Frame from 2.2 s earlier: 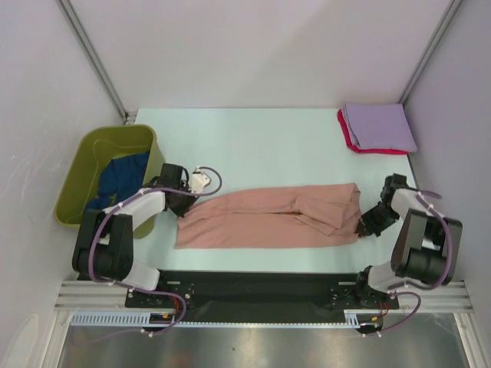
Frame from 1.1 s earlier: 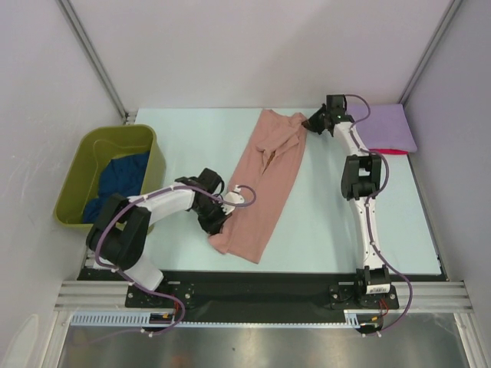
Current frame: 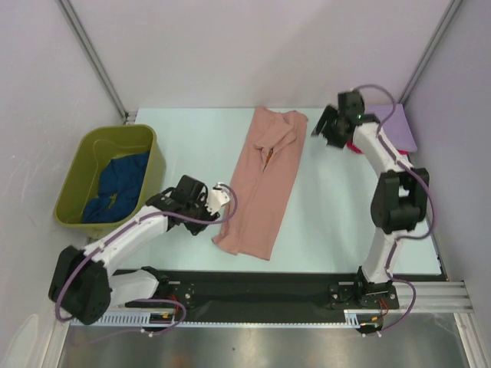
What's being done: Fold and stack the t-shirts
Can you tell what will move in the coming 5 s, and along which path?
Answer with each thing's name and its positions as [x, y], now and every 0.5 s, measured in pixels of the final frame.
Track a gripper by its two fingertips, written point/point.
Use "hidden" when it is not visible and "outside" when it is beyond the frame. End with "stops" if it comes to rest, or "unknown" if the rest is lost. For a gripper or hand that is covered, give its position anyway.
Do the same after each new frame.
pink t-shirt: [263, 184] [263, 184] [268, 187] [273, 191] [275, 187] [275, 178] [275, 169] [276, 164] stops
robot's left gripper: [198, 219]/[204, 228] [202, 221]/[205, 243] [207, 227]/[208, 248] [235, 251]/[227, 269] [244, 257]/[235, 268] [242, 257]/[242, 257] [246, 192]/[246, 192] [253, 163]/[253, 163] [249, 154]/[252, 165] [235, 142]/[242, 152] [249, 198]/[251, 211]
robot's right gripper: [312, 135]/[327, 144] [274, 237]/[291, 241] [279, 241]/[279, 241] [304, 249]/[308, 251] [300, 266]/[308, 269] [301, 254]/[301, 254] [303, 193]/[303, 193] [306, 173]/[306, 173] [305, 163]/[313, 169] [299, 162]/[303, 164] [299, 200]/[309, 204]

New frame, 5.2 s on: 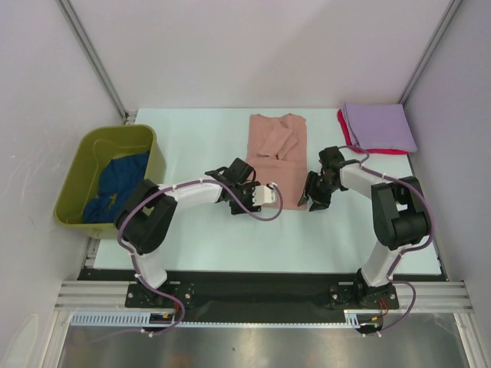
pink t-shirt: [276, 162] [276, 162] [278, 188] [272, 196] [274, 186] [274, 186] [274, 186] [274, 185] [300, 162] [327, 145] [350, 128]
robot's left gripper: [246, 200]/[246, 213] [248, 204]/[248, 204] [238, 222]/[238, 222] [235, 194]/[235, 194] [251, 154]/[251, 154] [244, 143]/[253, 154] [238, 155]/[249, 165] [222, 147]/[234, 158] [205, 138]/[219, 150] [198, 140]/[212, 152] [195, 140]/[209, 153]
robot's right gripper: [299, 205]/[309, 209] [303, 207]/[303, 207] [303, 234]/[303, 234] [304, 213]/[304, 213] [310, 173]/[310, 173] [316, 163]/[324, 170] [299, 177]/[319, 188] [303, 186]/[303, 186] [317, 145]/[317, 145] [349, 125]/[349, 125] [369, 100]/[369, 100]

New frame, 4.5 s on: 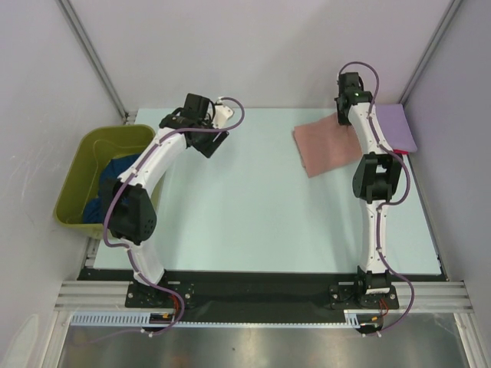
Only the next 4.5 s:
pink t-shirt: [329, 144] [351, 127] [370, 114] [371, 113] [372, 115] [374, 117] [378, 118] stops
robot's left gripper: [198, 140]/[212, 152] [195, 140]/[209, 153] [195, 141]/[208, 154] [193, 140]/[206, 153] [191, 140]/[204, 152] [191, 143]/[203, 156] [191, 146]/[203, 159] [190, 143]/[202, 157] [167, 159]/[184, 173] [155, 195]/[180, 206]
robot's right gripper: [350, 124]/[350, 124] [370, 99]/[370, 99] [387, 84]/[387, 84] [391, 81]/[391, 81] [399, 99]/[399, 99] [406, 102]/[406, 102] [405, 102]/[414, 100] [387, 101]/[413, 99] [339, 112]/[368, 112] [325, 177]/[351, 181]

